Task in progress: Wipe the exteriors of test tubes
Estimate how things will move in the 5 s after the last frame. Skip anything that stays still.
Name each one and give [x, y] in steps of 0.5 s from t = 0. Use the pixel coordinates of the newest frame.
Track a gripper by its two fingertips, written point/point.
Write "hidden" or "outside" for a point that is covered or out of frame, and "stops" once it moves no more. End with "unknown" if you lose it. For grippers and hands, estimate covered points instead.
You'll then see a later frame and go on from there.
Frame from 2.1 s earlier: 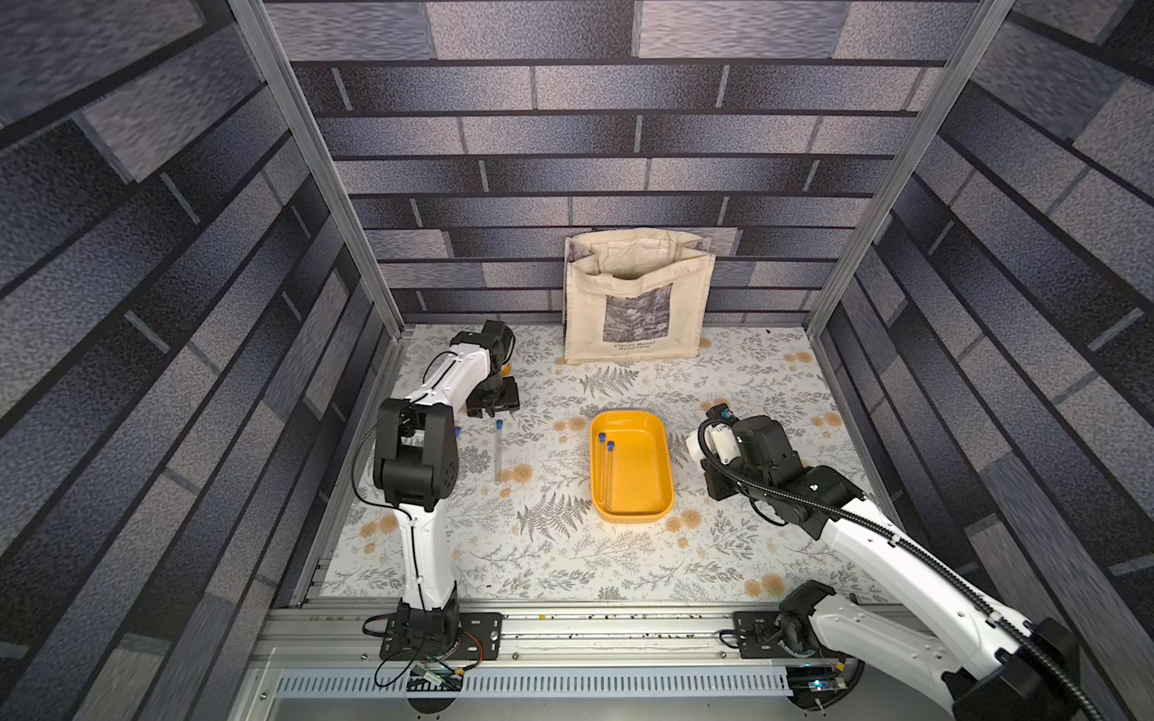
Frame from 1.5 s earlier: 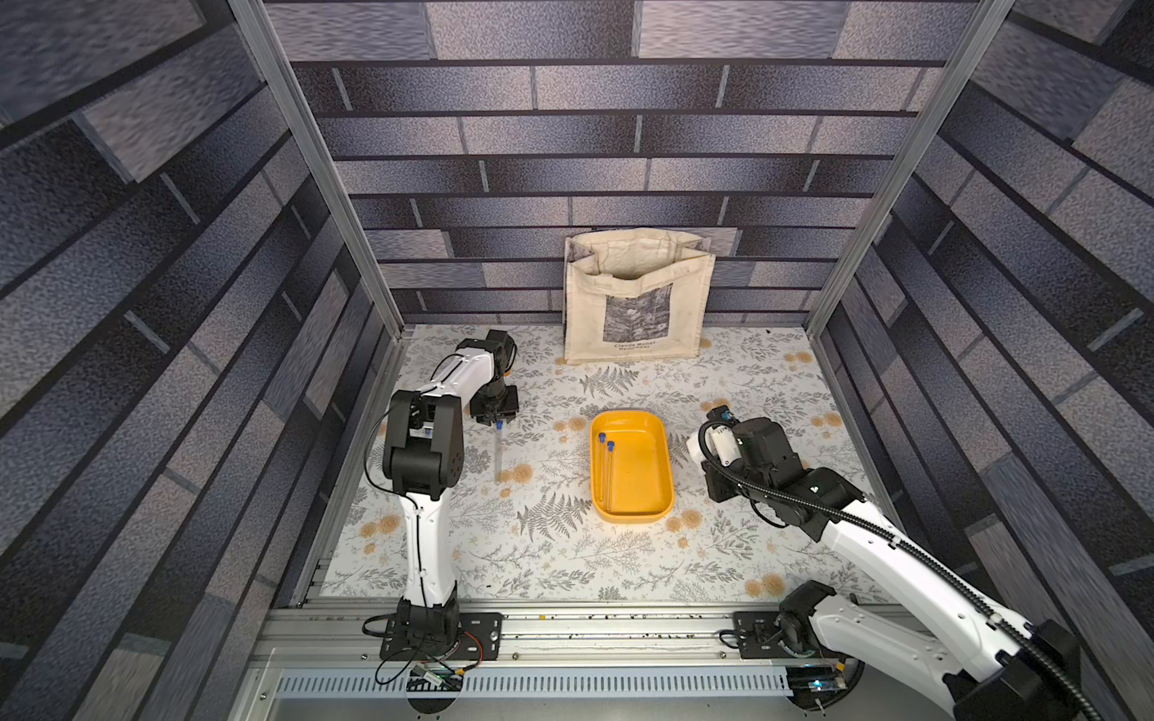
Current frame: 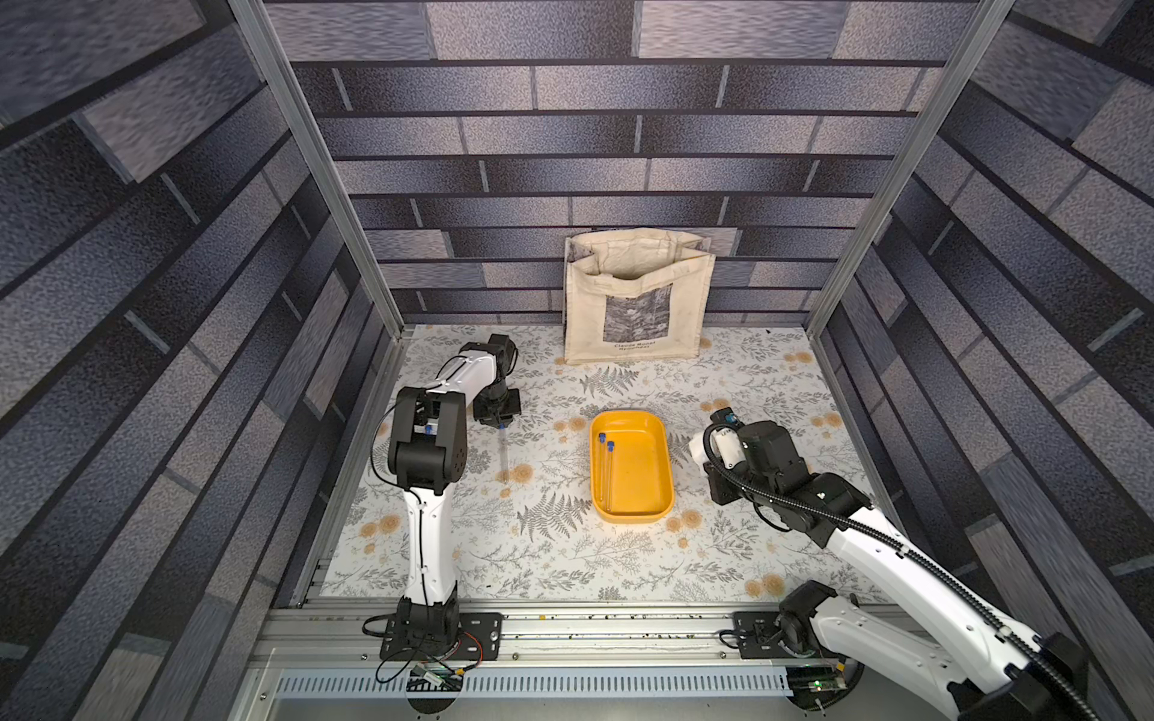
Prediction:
blue-capped test tube: [498, 452] [558, 439] [597, 443] [624, 449] stops
white wipe: [700, 447] [673, 456] [649, 451] [630, 446] [624, 458] [620, 469] [618, 474] [620, 468] [624, 449] [628, 445] [638, 443]
left gripper: [496, 425]/[503, 425] [560, 409]/[566, 404] [604, 410]/[609, 405] [635, 415]/[640, 409] stops
right gripper: [698, 452]/[703, 445] [671, 460]/[676, 453] [646, 454]/[652, 447] [625, 449]/[632, 442] [620, 460]/[627, 452] [617, 470]/[624, 463] [615, 475]/[622, 468] [616, 470]/[623, 463] [620, 451]/[627, 444] [624, 447]/[632, 440] [635, 447]/[642, 440]

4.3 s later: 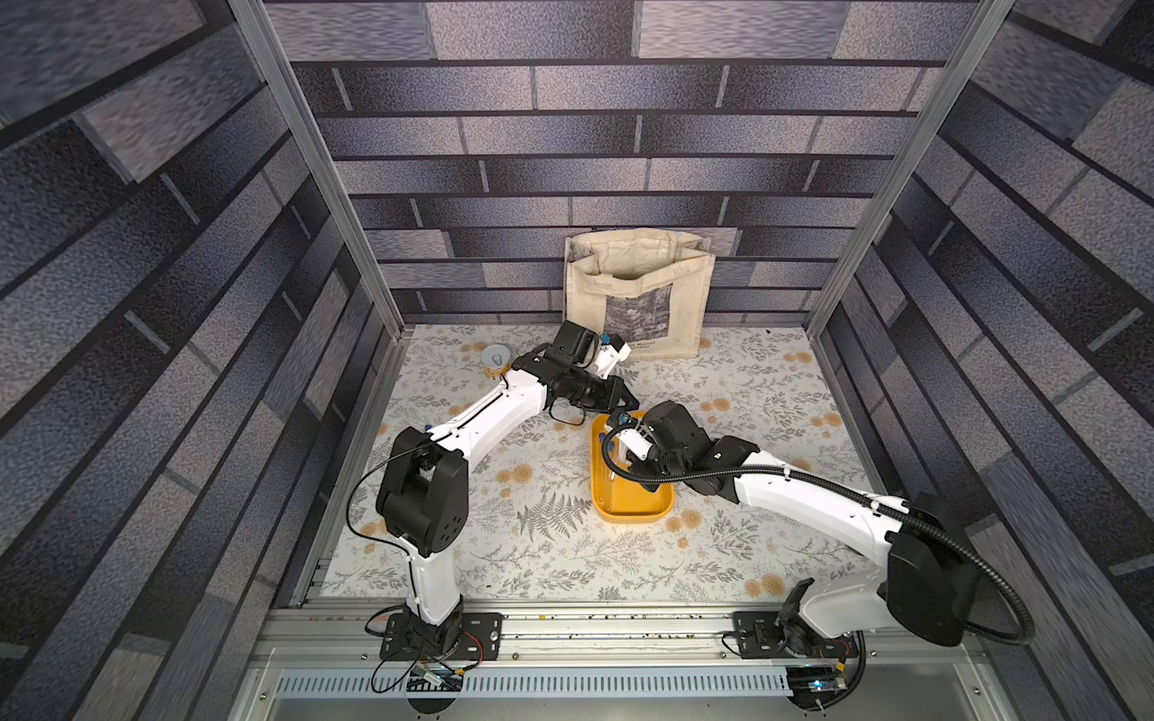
blue-capped test tube: [622, 443] [626, 446] [627, 448] [629, 449] [635, 453] [640, 459] [639, 458] stops
white wipe: [624, 445] [634, 444] [647, 447] [658, 425] [662, 408] [659, 420] [652, 435] [649, 439] [646, 444] [641, 449] [637, 454]
right gripper: [620, 447]/[627, 440] [631, 447]/[638, 440] [643, 450]/[651, 443] [655, 430]/[662, 423] [658, 413]/[665, 406] [657, 425]/[664, 418] [652, 439]/[659, 432] [649, 443]/[657, 436] [645, 448]/[652, 440] [640, 453]/[647, 444] [635, 458]/[642, 449]

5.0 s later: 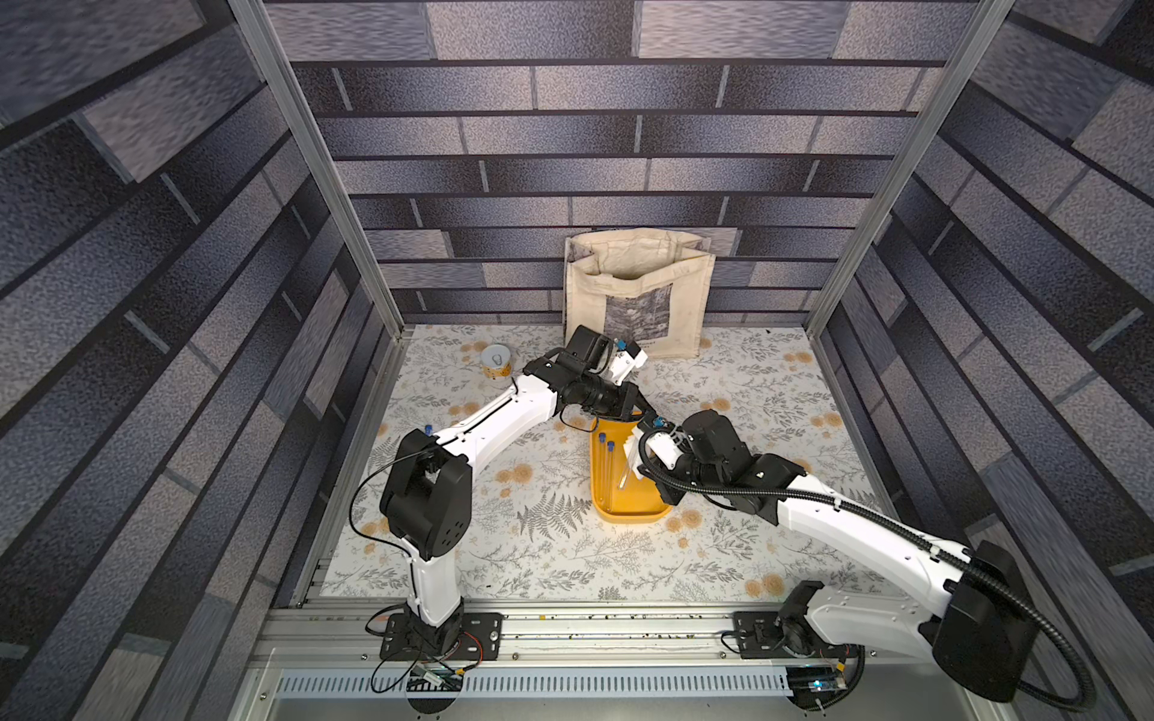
white wipe: [637, 454] [635, 461] [634, 469] [633, 476] [646, 450] [652, 440] [640, 463] [631, 483] [640, 460] [641, 454] [634, 467]
right gripper: [635, 458]/[642, 449] [634, 464]/[641, 456] [633, 471]/[641, 463] [633, 478]/[640, 470] [646, 453]/[654, 446] [651, 444]/[658, 436] [638, 467]/[646, 458] [631, 485]/[638, 476] [638, 463]/[646, 454] [640, 456]/[647, 448] [633, 469]/[640, 461]

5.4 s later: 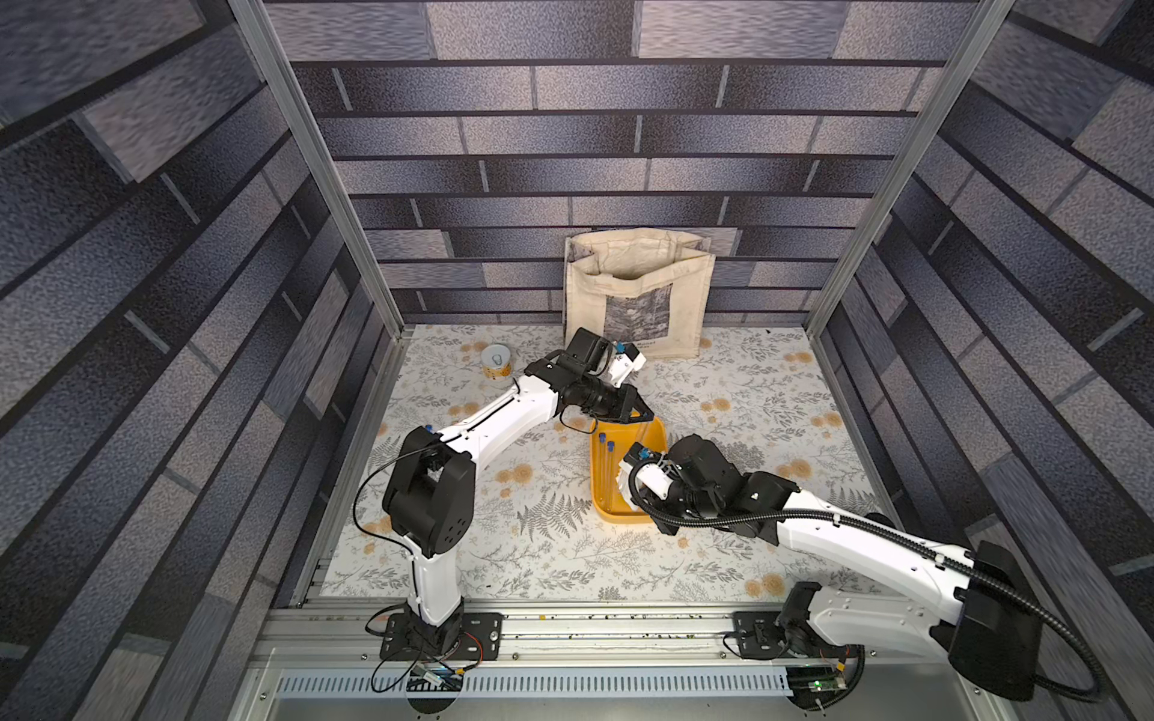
white wipe: [627, 478] [616, 494] [612, 468] [626, 442] [642, 424] [642, 426] [639, 434] [629, 460] [625, 475] [629, 470] [631, 467]
right gripper: [627, 479]/[635, 470] [617, 495]/[624, 488] [613, 470]/[621, 463] [626, 445]/[633, 437] [640, 427]/[647, 420] [640, 430]/[647, 422] [637, 437]/[644, 429] [628, 461]/[635, 454] stops

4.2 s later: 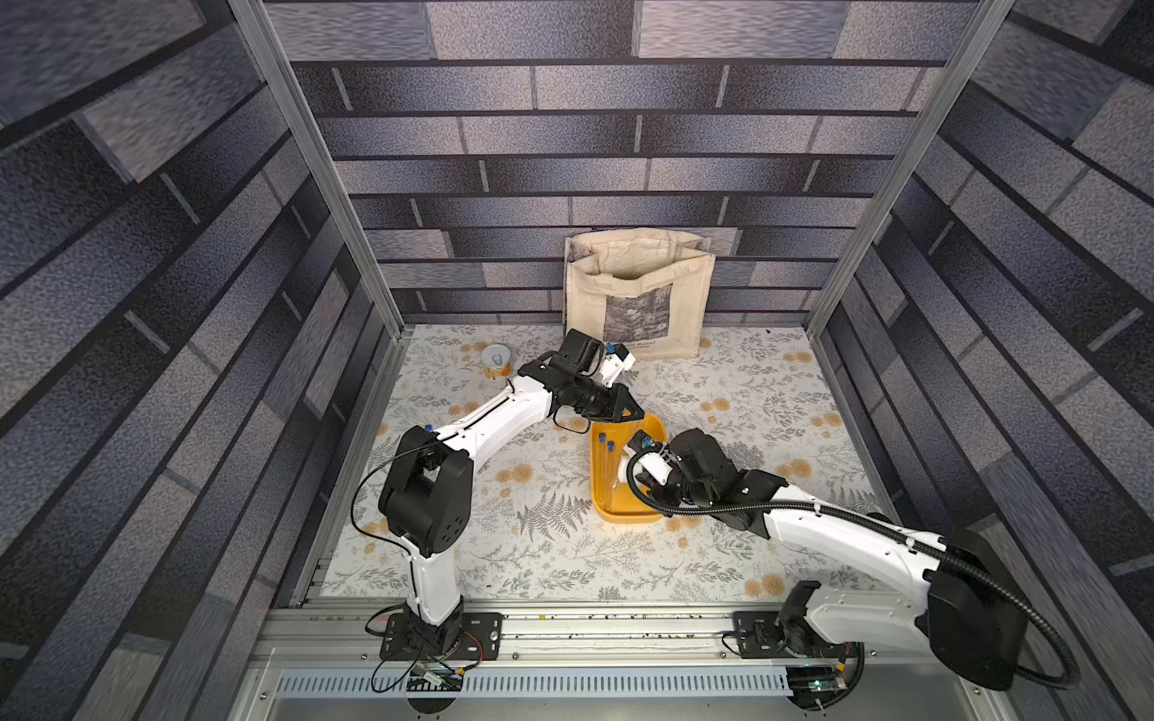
white wipe: [627, 472] [630, 469] [632, 466] [631, 479] [633, 469] [645, 432] [652, 428] [649, 428] [649, 438] [645, 443] [641, 451]
right gripper: [627, 474]/[635, 467] [628, 471]/[635, 464] [629, 468]/[636, 461] [627, 481]/[635, 473] [629, 471]/[636, 463] [642, 436]/[649, 429] [650, 432]/[658, 425] [648, 431]/[655, 424] [649, 442]/[656, 435] [644, 447]/[652, 438] [639, 455]/[646, 446]

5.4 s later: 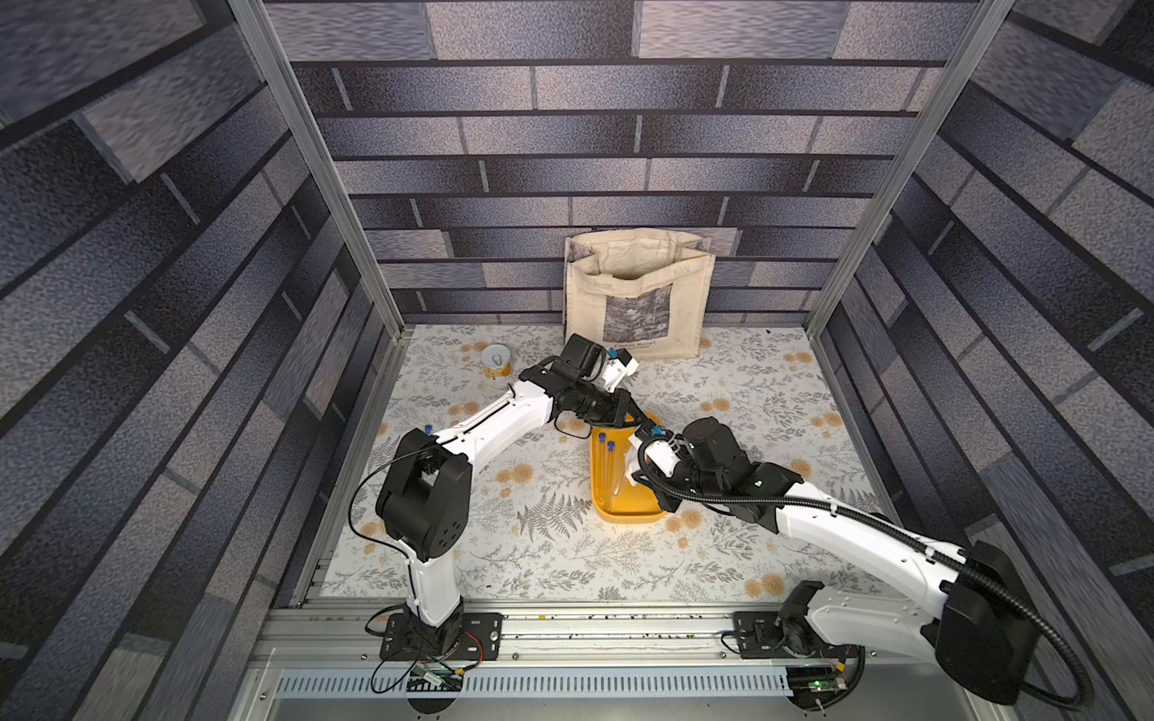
white wipe: [637, 461] [626, 479] [627, 475] [629, 470] [643, 440] [648, 433] [642, 448] [627, 479] [608, 510] [608, 497] [619, 464]
right gripper: [635, 465]/[642, 456] [626, 481]/[633, 474] [627, 477]/[634, 470] [627, 472]/[635, 465] [639, 443]/[647, 436] [645, 437]/[652, 429] [638, 452]/[646, 445] [624, 481]/[631, 474] [608, 510]/[615, 503] [608, 500]/[615, 493] [616, 467]/[623, 460]

